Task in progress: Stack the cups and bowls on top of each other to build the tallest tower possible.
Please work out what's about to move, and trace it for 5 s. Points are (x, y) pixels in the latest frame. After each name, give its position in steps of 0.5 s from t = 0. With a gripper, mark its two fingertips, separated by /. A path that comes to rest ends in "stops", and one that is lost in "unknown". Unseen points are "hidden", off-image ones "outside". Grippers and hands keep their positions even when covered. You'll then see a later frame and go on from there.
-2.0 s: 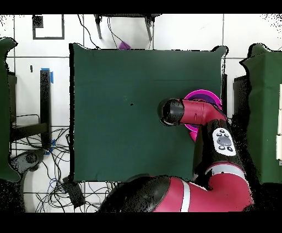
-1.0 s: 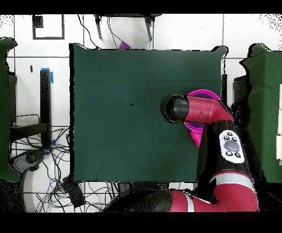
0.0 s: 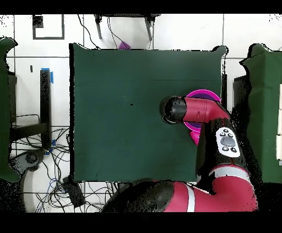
gripper: (173, 107)/(181, 109) (173, 107)/(181, 109) (174, 107)/(182, 109) (176, 106)/(184, 109) (179, 103)/(187, 105) (180, 102)/(188, 104) (180, 101)/(188, 103) (180, 100)/(189, 102) (181, 100)/(189, 102) (181, 98)/(190, 101) (179, 97)/(187, 100)

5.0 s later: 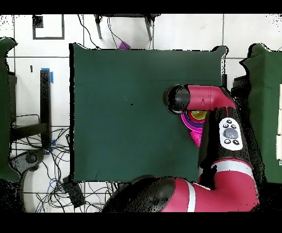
large pink bowl: (202, 111) (202, 111) (202, 111) (201, 111) (200, 112) (200, 112) (198, 112) (196, 109) (196, 107) stops
purple bowl: (201, 111) (201, 111) (201, 111) (201, 111) (200, 112) (199, 112) (197, 112) (195, 110) (195, 108) stops
small red bowl: (199, 111) (198, 111) (198, 111) (197, 111) (197, 111) (196, 111) (194, 111) (192, 109) (191, 107) stops
green cup: (199, 111) (198, 111) (198, 111) (198, 111) (197, 112) (196, 111) (194, 109) (191, 106) (190, 104) (191, 99) (192, 97)
gripper: (179, 98)/(188, 100) (177, 98)/(185, 100) (176, 98)/(185, 100) (176, 98)/(184, 101) (177, 97)/(185, 99) (177, 97)/(185, 99) (178, 94)/(186, 96) (175, 93)/(183, 95) (178, 94)/(179, 94) (179, 93)/(179, 93) (181, 92)/(181, 92)

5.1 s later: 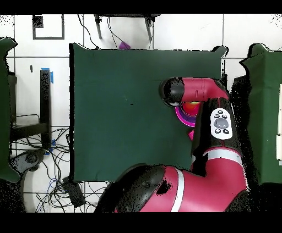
large pink bowl: (197, 106) (195, 105) (184, 98) (172, 93) (169, 91) (165, 91) (160, 90) stops
purple bowl: (197, 106) (195, 105) (184, 98) (172, 94) (169, 92) (165, 91) (160, 90) (159, 90) (159, 90) (159, 90) hidden
small red bowl: (192, 105) (190, 104) (178, 98) (165, 94) hidden hidden hidden hidden hidden hidden hidden
green cup: (192, 97) (189, 97) (174, 97) (161, 95) hidden hidden hidden hidden hidden hidden hidden
gripper: (181, 92)/(181, 92) (176, 92)/(176, 92) (162, 90)/(162, 90) (152, 88)/(152, 88) (151, 86)/(151, 86) (145, 85)/(145, 85) (139, 85)/(139, 85) (135, 84)/(142, 85) (136, 83)/(144, 85) (136, 81)/(144, 83) (134, 78)/(143, 81)

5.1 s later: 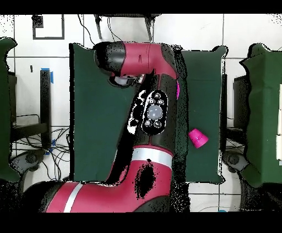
gripper: (134, 78)/(143, 81) (153, 78)/(162, 83) (203, 99)/(212, 106) (212, 120)/(220, 127) (196, 130)/(203, 135) (189, 138)/(196, 142) (189, 143)/(196, 146) (188, 147)/(196, 150) (189, 145)/(196, 147) (199, 144)/(206, 147) (203, 146)/(210, 149)

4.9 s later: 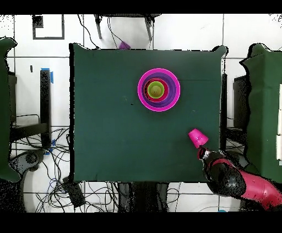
gripper: (202, 146)/(210, 149) (200, 148)/(207, 151) (193, 148)/(201, 150) (193, 144)/(201, 145) (195, 143)/(203, 144) (202, 140)/(204, 140) (201, 132)/(201, 132) (196, 130)/(204, 130) (199, 131)/(208, 131) (199, 136)/(207, 138) (188, 141)/(196, 141)

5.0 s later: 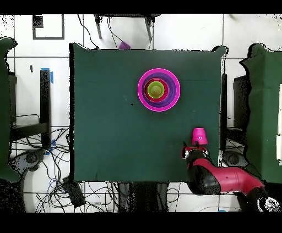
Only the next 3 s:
gripper: (185, 142)/(193, 142) (183, 145)/(191, 145) (189, 147)/(197, 147) (195, 149)/(204, 150) (191, 142)/(199, 142) (187, 137)/(196, 137) (194, 137)/(197, 137)

